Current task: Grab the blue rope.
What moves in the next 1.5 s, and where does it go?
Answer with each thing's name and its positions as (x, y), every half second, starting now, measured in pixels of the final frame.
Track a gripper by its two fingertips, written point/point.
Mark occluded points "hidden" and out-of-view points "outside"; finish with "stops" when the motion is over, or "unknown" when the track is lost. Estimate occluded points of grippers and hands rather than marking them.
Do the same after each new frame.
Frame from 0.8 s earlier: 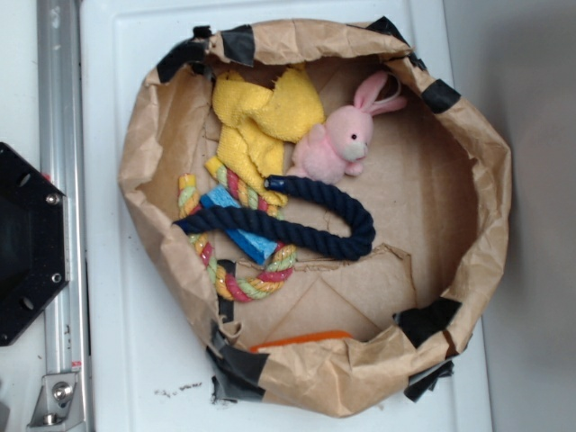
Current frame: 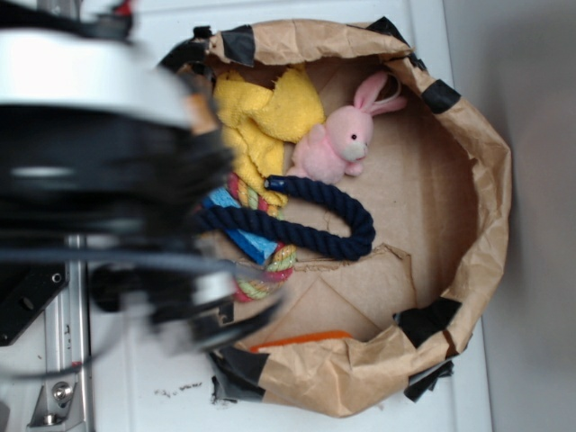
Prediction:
black robot gripper: (184, 261)/(184, 166) (252, 280)/(262, 182) (308, 274)/(317, 196) (311, 263)/(322, 216)

